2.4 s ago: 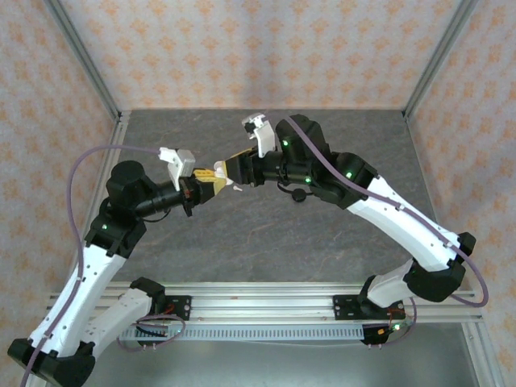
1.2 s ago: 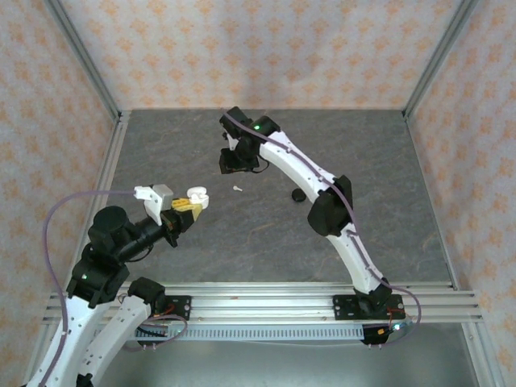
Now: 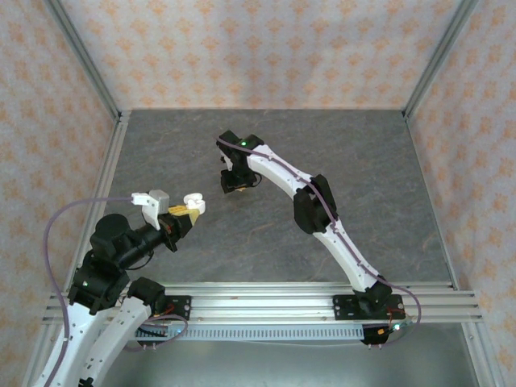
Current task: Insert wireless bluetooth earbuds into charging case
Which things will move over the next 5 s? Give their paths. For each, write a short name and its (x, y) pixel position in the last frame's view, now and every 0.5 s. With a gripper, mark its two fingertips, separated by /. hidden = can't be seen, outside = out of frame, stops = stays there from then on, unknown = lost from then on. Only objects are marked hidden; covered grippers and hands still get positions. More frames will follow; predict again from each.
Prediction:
white earbud: (237, 189) hidden (235, 188) (235, 188) hidden hidden hidden (239, 193) (239, 193) (239, 194) (243, 198)
robot's right gripper: (227, 193)/(236, 189) (226, 197)/(235, 195) (221, 182)/(227, 180) (220, 185)/(228, 183) (227, 189)/(235, 186) (232, 196)/(240, 193) (226, 198)/(234, 194) (226, 186)/(235, 179) (226, 195)/(234, 187) (231, 197)/(236, 192) (237, 198)/(238, 197)

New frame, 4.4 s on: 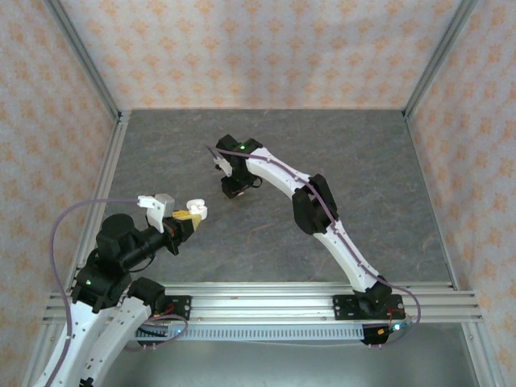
white charging case: (197, 210) (196, 210) (196, 206) (204, 169) (213, 137) (224, 137) (223, 141) (223, 142) stops
white earbud: (239, 193) (242, 198) (244, 198) (245, 163) (243, 133) (228, 132) (226, 136) (226, 138) (227, 139) (230, 141) (231, 141)
white earbud: (193, 209) (193, 208) (193, 205) (200, 169) (209, 137) (219, 136) (218, 139) (219, 140) stops
robot's left gripper: (194, 215)/(196, 216) (193, 217)/(195, 218) (193, 211)/(196, 212) (201, 173)/(203, 175) (212, 142)/(213, 144) (221, 142)/(223, 144) (219, 146)/(221, 147) (220, 147)/(222, 149) stops
robot's right gripper: (230, 198)/(236, 192) (235, 197)/(237, 195) (239, 195)/(240, 195) (244, 148)/(246, 148) (244, 126)/(245, 126) (229, 125)/(230, 125) (226, 128)/(227, 128) (229, 129)/(230, 130) (227, 132)/(228, 132) (231, 137)/(234, 138) (231, 145)/(241, 146)

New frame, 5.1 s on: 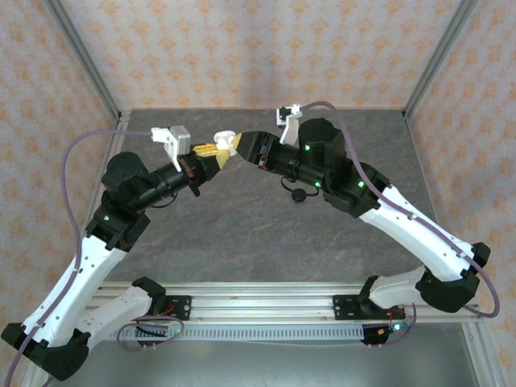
white charging case: (226, 143) (228, 146) (231, 149) (231, 148) (236, 150) (238, 149) (240, 151) (243, 155) (245, 187) (241, 215) (237, 221)
robot's left gripper: (223, 149)/(225, 151) (225, 151)/(226, 153) (228, 154)/(229, 156) (229, 153)/(230, 155) (232, 152)/(234, 154) (235, 150)/(236, 152) (236, 155)/(237, 156) (239, 159)/(241, 160) (244, 184)/(245, 185) (239, 219)/(241, 219) (231, 220)/(240, 222)
robot's right gripper: (234, 144)/(245, 145) (250, 131)/(261, 132) (239, 138)/(245, 139) (240, 138)/(245, 139) (247, 146)/(252, 146) (257, 169)/(264, 168) (248, 145)/(259, 142) (243, 159)/(254, 157) (286, 170)/(311, 168) (334, 189)/(367, 193) (353, 192)/(384, 196)

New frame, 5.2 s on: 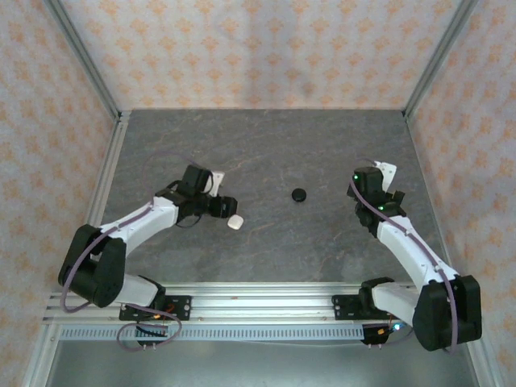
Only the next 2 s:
robot's left gripper: (220, 204)/(235, 207) (186, 164)/(214, 169) (156, 175)/(185, 175) (149, 180)/(178, 177) (156, 179)/(184, 178)
robot's right gripper: (360, 185)/(391, 190) (365, 191)/(395, 197) (361, 177)/(390, 183) (353, 176)/(381, 181) (352, 176)/(380, 180)

